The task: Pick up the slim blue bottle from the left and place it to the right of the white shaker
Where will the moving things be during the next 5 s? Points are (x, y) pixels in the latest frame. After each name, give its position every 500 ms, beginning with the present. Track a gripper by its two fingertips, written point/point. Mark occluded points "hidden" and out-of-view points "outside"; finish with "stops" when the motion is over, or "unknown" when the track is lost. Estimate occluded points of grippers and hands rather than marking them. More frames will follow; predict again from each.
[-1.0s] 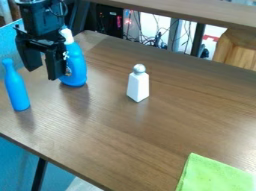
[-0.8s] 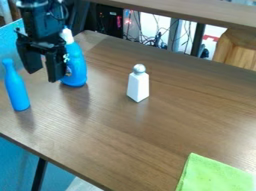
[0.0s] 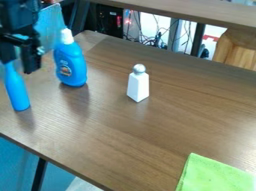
slim blue bottle: (16, 87) (16, 87) (16, 87) (16, 87) (16, 87) (16, 88) (42, 77) (110, 73) (158, 77) (173, 90) (175, 98)
black robot gripper: (9, 61)/(31, 71) (2, 51)/(15, 60) (0, 55)/(8, 63) (0, 62)/(7, 70) (1, 66)/(12, 73) (3, 70)/(12, 73) (30, 59)/(38, 62) (98, 56)/(107, 59) (149, 59)/(157, 62) (168, 71)/(176, 75) (170, 79)/(179, 83)

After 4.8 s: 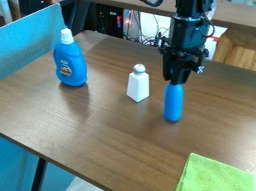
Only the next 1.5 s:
black robot gripper: (170, 79)/(178, 83) (170, 78)/(181, 84) (164, 70)/(182, 79) (127, 48)/(149, 59)

